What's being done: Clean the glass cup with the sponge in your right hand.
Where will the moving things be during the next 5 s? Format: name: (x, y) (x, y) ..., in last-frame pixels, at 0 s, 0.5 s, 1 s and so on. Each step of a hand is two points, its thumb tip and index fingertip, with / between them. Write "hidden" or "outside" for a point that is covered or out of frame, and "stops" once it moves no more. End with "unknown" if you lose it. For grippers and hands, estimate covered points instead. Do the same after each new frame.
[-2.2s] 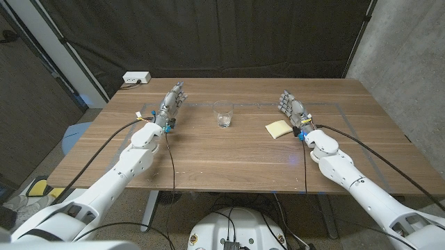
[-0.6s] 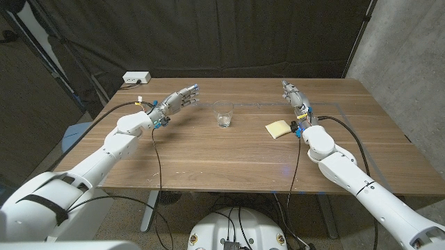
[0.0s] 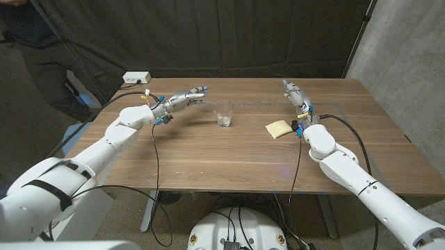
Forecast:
left robot hand: (204, 94)/(207, 87) (209, 102)/(213, 90) (213, 109)/(215, 93) (217, 114)/(218, 96) (220, 117)/(222, 99) (221, 116)/(224, 99) (223, 115)/(226, 100) (224, 115)/(228, 101) (226, 114)/(229, 102) (225, 111)/(229, 98) (225, 109)/(228, 96)
right robot hand: (287, 89)/(284, 79) (287, 88)/(284, 79) (287, 88)/(283, 78) (287, 88)/(283, 78) (288, 89)/(285, 79) (289, 89)/(286, 80) (289, 90)/(286, 80) (290, 90)/(287, 80) (290, 90)/(287, 81) (281, 87)/(289, 85) (276, 95)/(287, 91)

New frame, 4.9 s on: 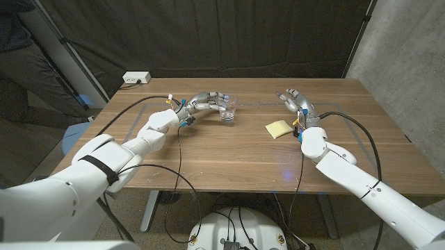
clear glass cup: (228, 108) (227, 106) (227, 105) (227, 104) (227, 102) (227, 100) stops
left robot hand: (225, 109)/(228, 97) (225, 107)/(227, 94) (225, 106)/(227, 93) (225, 105)/(227, 92) (225, 103)/(227, 91) (225, 101)/(227, 89) (225, 100)/(227, 88) stops
right robot hand: (276, 93)/(287, 90) (274, 101)/(286, 94) (272, 107)/(286, 99) (270, 113)/(284, 104) (269, 118)/(282, 111) (269, 123)/(282, 117) (270, 126)/(282, 122) (271, 128)/(282, 123) (272, 128)/(282, 123) (274, 127)/(282, 123) (274, 122)/(282, 119)

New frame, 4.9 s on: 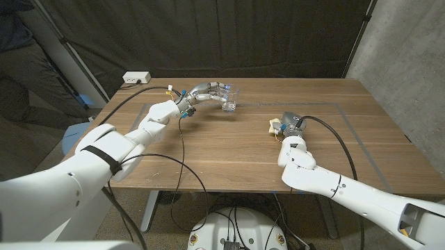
clear glass cup: (229, 98) (230, 98) (231, 98) (232, 98) (234, 98) (236, 98) (238, 98) stops
yellow sponge: (279, 126) (280, 117) (280, 111) (277, 105) (273, 101) (270, 99) (266, 98) (261, 97) (260, 97) (258, 97) (256, 96)
left robot hand: (226, 100)/(230, 87) (226, 100)/(230, 86) (227, 99)/(232, 85) (227, 100)/(233, 85) (229, 100)/(235, 85) (231, 101)/(237, 85) (233, 101)/(238, 85) stops
right robot hand: (273, 124)/(282, 121) (277, 114)/(284, 112) (277, 106)/(284, 106) (275, 99)/(281, 101) (272, 94)/(278, 97) (269, 92)/(275, 95) (266, 91)/(271, 95) (262, 90)/(267, 95) (262, 90)/(266, 95) (260, 90)/(264, 95) (258, 89)/(262, 94)

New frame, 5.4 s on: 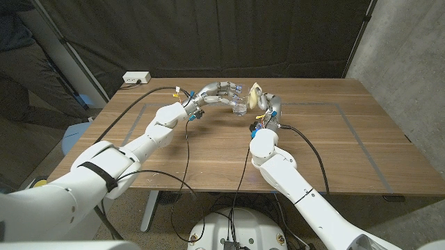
yellow sponge: (254, 96) (253, 94) (250, 97) (245, 103) (243, 106) (247, 101) (252, 96) (255, 95) (254, 100) (250, 103) (249, 106)
left robot hand: (236, 104)/(241, 88) (236, 104)/(241, 88) (234, 100)/(240, 84) (231, 97)/(239, 82) (232, 96)/(239, 81) (232, 97)/(239, 82) (232, 99)/(239, 84) (233, 101)/(241, 85) (234, 100)/(241, 84) stops
right robot hand: (257, 89)/(260, 94) (256, 87)/(259, 92) (255, 92)/(255, 97) (251, 99)/(251, 103) (249, 103)/(248, 108) (254, 98)/(253, 103) (258, 92)/(257, 98) (262, 90)/(261, 96) (261, 96)/(259, 101) (257, 101)/(255, 105) (257, 103)/(254, 108)

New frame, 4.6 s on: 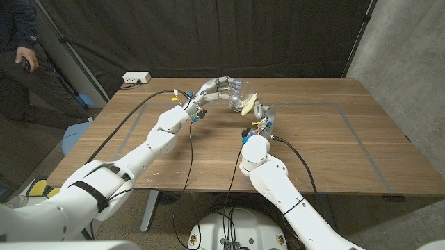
clear glass cup: (241, 96) (240, 96) (238, 97) (235, 100) (232, 105) (229, 110) (228, 114) (227, 116) (225, 117) (223, 118) (220, 115)
yellow sponge: (249, 104) (251, 105) (259, 100) (268, 95) (272, 96) (271, 99) (267, 105) (265, 107) (264, 108) (261, 111) (254, 122)
left robot hand: (234, 98)/(241, 83) (235, 98)/(239, 83) (234, 100)/(237, 84) (231, 102)/(234, 88) (230, 107)/(231, 93) (227, 112)/(228, 98) (226, 115)/(226, 101) (222, 118)/(224, 104) (218, 120)/(221, 107) (215, 121)/(219, 107) (215, 116)/(218, 102)
right robot hand: (257, 101)/(254, 106) (258, 102)/(256, 107) (267, 97)/(265, 102) (275, 92)/(275, 96) (277, 92)/(279, 91) (273, 94)/(278, 92) (268, 101)/(274, 98) (266, 103)/(272, 99) (265, 103)/(270, 99) (261, 106)/(267, 101) (257, 118)/(263, 112)

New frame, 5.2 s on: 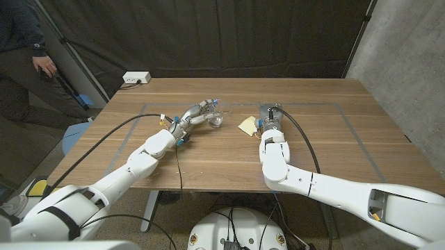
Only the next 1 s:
left robot hand: (215, 115)/(218, 101) (218, 107)/(213, 90) (217, 98)/(210, 81)
right robot hand: (255, 122)/(261, 116) (254, 121)/(261, 110) (251, 111)/(261, 101)

